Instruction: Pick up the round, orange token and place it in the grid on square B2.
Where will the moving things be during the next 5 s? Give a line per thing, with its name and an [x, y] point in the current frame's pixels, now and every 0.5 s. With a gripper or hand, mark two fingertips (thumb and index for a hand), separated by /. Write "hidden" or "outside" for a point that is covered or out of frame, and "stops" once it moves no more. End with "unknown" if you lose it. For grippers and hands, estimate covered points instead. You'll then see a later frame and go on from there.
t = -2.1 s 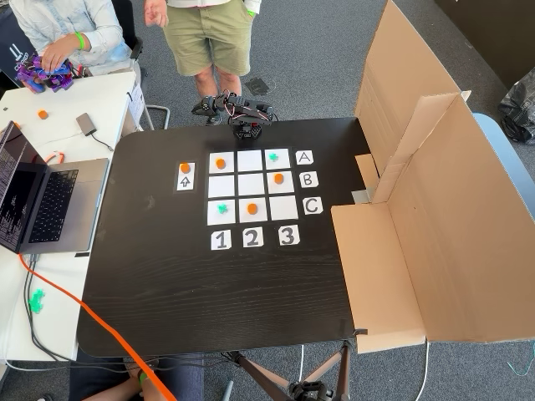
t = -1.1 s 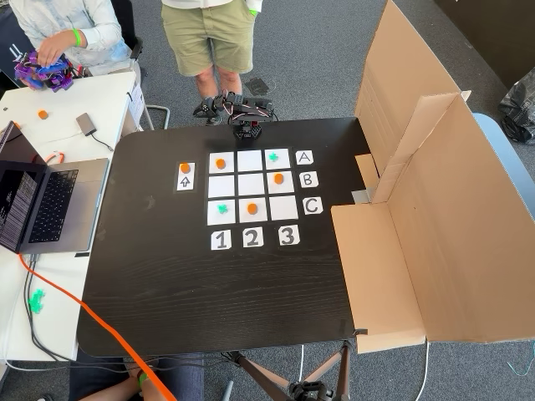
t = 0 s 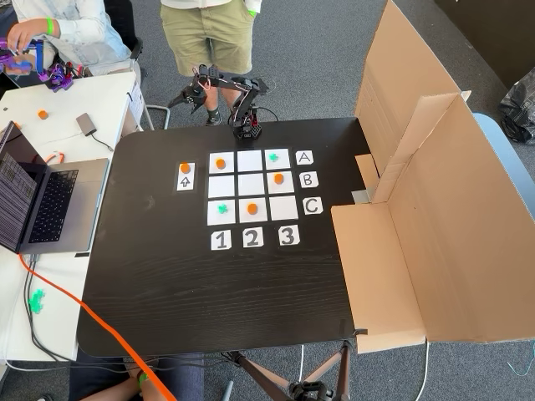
round orange token: [185, 168] [185, 168] [185, 168] [185, 168] [185, 168] [185, 168] [184, 168] [184, 168] [183, 168] [174, 156] [198, 160]
black robot gripper: [168, 107]/[191, 114] [159, 119]/[186, 127] [158, 144]/[185, 142] [161, 160]/[187, 152] [166, 173]/[189, 162] [168, 178]/[190, 167] [172, 176]/[189, 168] [178, 172]/[188, 168] [178, 172]/[188, 167] [169, 160]/[178, 156] [195, 165]/[201, 159]
seated person's left hand: [18, 61]/[23, 74] [10, 69]/[15, 81] [7, 80]/[8, 92] [10, 87]/[7, 101] [13, 92]/[9, 108] [15, 93]/[11, 110] [16, 95]/[12, 111] [18, 97]/[13, 111] [16, 93]/[10, 108] [8, 84]/[3, 96] [13, 84]/[14, 95]
seated person's right hand: [18, 47]/[8, 48] [9, 52]/[1, 53] [8, 62]/[2, 62] [9, 68]/[2, 70] [10, 72]/[3, 76] [10, 74]/[4, 80] [10, 75]/[5, 81] [11, 76]/[6, 81] [10, 72]/[3, 75] [8, 61]/[2, 62] [12, 57]/[4, 57]
standing person's hand: outside outside outside outside outside outside outside [211, 3]/[214, 12] [193, 6]/[196, 18] outside outside

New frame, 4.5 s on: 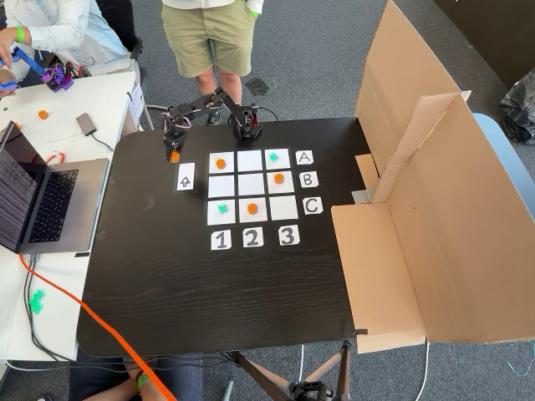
round orange token: [174, 156] [198, 160] [222, 163] [237, 171] [249, 180] stops
black robot gripper: [169, 160]/[178, 156] [195, 165]/[201, 159] [221, 169]/[224, 162] [236, 177]/[238, 169] [248, 186]/[250, 178] [248, 189]/[250, 179] [240, 188]/[244, 174] [207, 146]/[213, 142] [182, 113]/[188, 116] [189, 112]/[192, 114] [192, 112]/[194, 114]
seated person's left hand: [8, 84]/[3, 96] [13, 84]/[14, 95] [19, 83]/[25, 95] [27, 88]/[34, 99] [35, 94]/[41, 105] [36, 94]/[43, 106] [28, 91]/[36, 104] [20, 82]/[27, 94] [15, 76]/[22, 87] [25, 79]/[31, 90] [29, 79]/[34, 90]
seated person's right hand: [8, 61]/[2, 62] [12, 57]/[4, 57] [15, 53]/[5, 51] [25, 58]/[13, 61] [36, 67]/[23, 75] [37, 68]/[24, 77] [32, 60]/[20, 66] [36, 58]/[27, 61] [41, 57]/[32, 59] [43, 60]/[34, 63] [78, 28]/[67, 30]
standing person's hand: outside outside outside outside [139, 2]/[145, 8] [115, 11]/[132, 23] [110, 8]/[125, 23] [138, 19]/[144, 29] [161, 26]/[160, 33] [161, 20]/[160, 28] [161, 18]/[161, 26]

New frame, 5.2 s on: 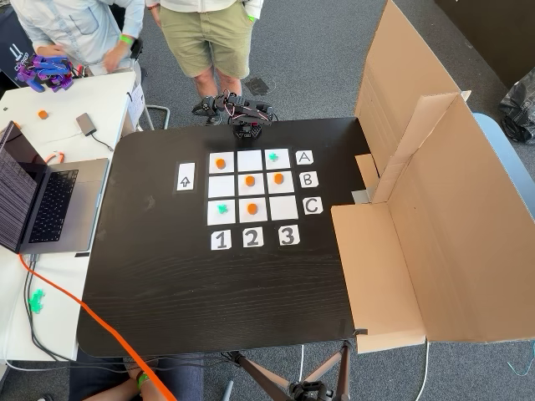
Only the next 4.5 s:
seated person's left hand: [53, 50]/[65, 55] [79, 65]/[86, 73] [67, 44]/[71, 48] [56, 23]/[55, 24] [45, 3]/[40, 0] [46, 3]/[41, 0] [46, 3]/[41, 0] [31, 5]/[23, 5] [16, 7]/[5, 9] [18, 3]/[8, 5]
standing person's hand: [160, 18]/[160, 26] [161, 19]/[162, 26] [166, 33]/[166, 40] [171, 47]/[171, 54] [176, 60]/[175, 68] [167, 61]/[165, 69] [165, 60]/[162, 69] outside outside outside

